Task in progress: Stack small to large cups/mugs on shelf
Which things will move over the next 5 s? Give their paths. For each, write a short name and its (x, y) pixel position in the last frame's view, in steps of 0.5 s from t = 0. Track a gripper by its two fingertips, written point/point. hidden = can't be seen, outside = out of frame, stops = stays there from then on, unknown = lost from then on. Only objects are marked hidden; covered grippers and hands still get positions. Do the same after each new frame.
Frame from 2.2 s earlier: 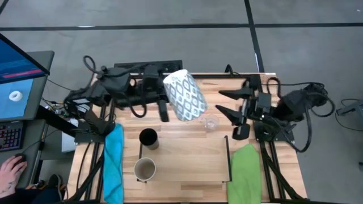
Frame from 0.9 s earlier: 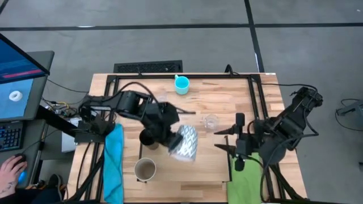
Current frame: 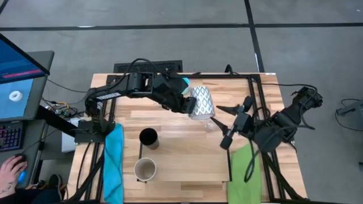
white patterned mug: (202, 103) (205, 102) (205, 103) (206, 105) (206, 106) (203, 116) (200, 126) (207, 139) (211, 148) stops
robot's left gripper: (195, 113)/(195, 113) (199, 113)/(199, 113) (200, 116)/(201, 116) (198, 116)/(203, 118) (196, 118)/(202, 119) (193, 117)/(199, 118) (180, 115)/(184, 116) (176, 119)/(180, 122) stops
robot's right gripper: (210, 116)/(217, 105) (209, 105)/(214, 100) (213, 103)/(214, 102) (214, 102)/(215, 101) (215, 100)/(216, 99) (214, 102)/(216, 101) (208, 119)/(209, 117) (215, 138)/(216, 137) (216, 140)/(217, 139) stops

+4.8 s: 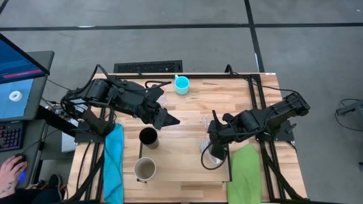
white patterned mug: (211, 149) (210, 147) (207, 147) (206, 147) (206, 147) (206, 147) (205, 147) (203, 146) (196, 144) (179, 142) (177, 144)
robot's left gripper: (176, 120)/(180, 123) (176, 120)/(180, 123) (175, 122)/(179, 126) (176, 133)/(178, 138) (194, 161)/(192, 167) (204, 152)/(198, 163) (203, 148)/(197, 157) (200, 151)/(196, 156) (196, 154)/(196, 154) (176, 152)/(176, 152) (174, 153)/(174, 153)
robot's right gripper: (215, 141)/(216, 139) (211, 143)/(213, 137) (207, 143)/(209, 136) (210, 140)/(211, 133) (228, 140)/(229, 133) (232, 143)/(233, 136) (233, 144)/(233, 137) (233, 144)/(233, 137) (233, 144)/(233, 137) (231, 140)/(232, 134) (230, 140)/(231, 134)

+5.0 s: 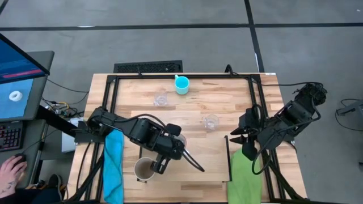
robot's left gripper: (174, 153)/(174, 153) (175, 153)/(175, 153) (171, 149)/(171, 149) (172, 151)/(172, 152) (171, 150)/(171, 151) (174, 152)/(174, 152) (172, 150)/(172, 151) (173, 151)/(172, 153) (177, 146)/(174, 154) (177, 122)/(176, 133) (158, 106)/(158, 117)
robot's right gripper: (230, 140)/(231, 134) (230, 141)/(231, 134) (230, 141)/(231, 134) (227, 137)/(228, 131) (225, 136)/(227, 130) (225, 137)/(226, 130) (225, 137)/(226, 131) (225, 138)/(226, 131) (225, 138)/(226, 131) (212, 113)/(215, 107) (186, 95)/(189, 86)

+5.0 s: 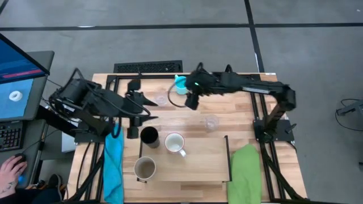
turquoise mug: (181, 85) (181, 85) (181, 85) hidden (188, 69) (191, 70) (235, 80) (234, 97) (220, 114) (205, 132) (196, 143)
robot's left gripper: (158, 106)/(158, 117) (143, 95)/(144, 105) (136, 88)/(138, 98) (135, 88)/(137, 98) (136, 90)/(138, 100) (136, 90)/(138, 100) (138, 89)/(140, 99) (140, 92)/(142, 102) (146, 97)/(148, 107) (162, 96)/(165, 104) (175, 113)/(178, 120)
robot's right gripper: (186, 95)/(189, 86) (180, 93)/(183, 85) (181, 94)/(183, 88) (181, 91)/(181, 90) (184, 81)/(184, 80) (188, 82)/(188, 81) (233, 93)/(232, 92) (312, 132)/(311, 131) (263, 148)/(261, 147) (215, 143)/(214, 142) (205, 153)/(204, 152)

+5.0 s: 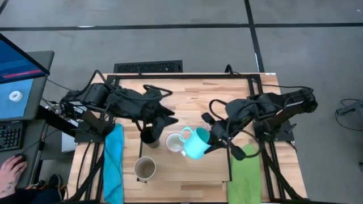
turquoise mug: (196, 143) (195, 148) (195, 151) (196, 153) (191, 161) (183, 175) (169, 187) (155, 193) (171, 181) (178, 173) (179, 169)
robot's left gripper: (175, 113)/(178, 120) (181, 131)/(184, 137) (183, 139)/(185, 147) (184, 142)/(185, 148) (184, 146)/(184, 148) (177, 156)/(177, 158) (173, 175)/(173, 176) (176, 168)/(176, 168) (186, 156)/(186, 156) (182, 150)/(182, 150) (181, 151)/(181, 151)
robot's right gripper: (205, 153)/(204, 152) (203, 159)/(202, 157) (203, 161)/(202, 159) (204, 163)/(203, 162) (205, 165)/(203, 163) (215, 176)/(209, 169) (230, 187)/(222, 179) (227, 185)/(221, 177) (226, 184)/(220, 176) (224, 182)/(219, 174) (212, 181)/(207, 174)

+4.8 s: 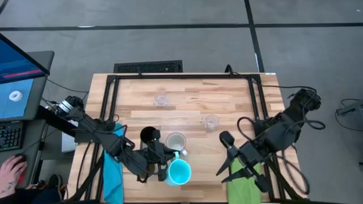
turquoise mug: (178, 171) (181, 167) (180, 168) (182, 166) (183, 166) (184, 166) (186, 165) (192, 167) (195, 169) (192, 170) (189, 169)
robot's left gripper: (181, 152)/(181, 152) (184, 148)/(184, 148) (184, 149)/(184, 149) (186, 147)/(186, 147) (187, 147)/(187, 147) (187, 148)/(187, 148) (187, 147)/(187, 152) (179, 141)/(180, 149) (174, 140)/(175, 149) (172, 143)/(173, 152) (172, 144)/(172, 153)
robot's right gripper: (222, 182)/(216, 175) (201, 184)/(196, 174) (196, 183)/(191, 170) (195, 181)/(190, 168) (195, 177)/(191, 168) (194, 175)/(194, 174) (196, 173)/(196, 173) (204, 177)/(204, 177) (201, 181)/(201, 181) (194, 178)/(194, 177) (192, 179)/(192, 177)

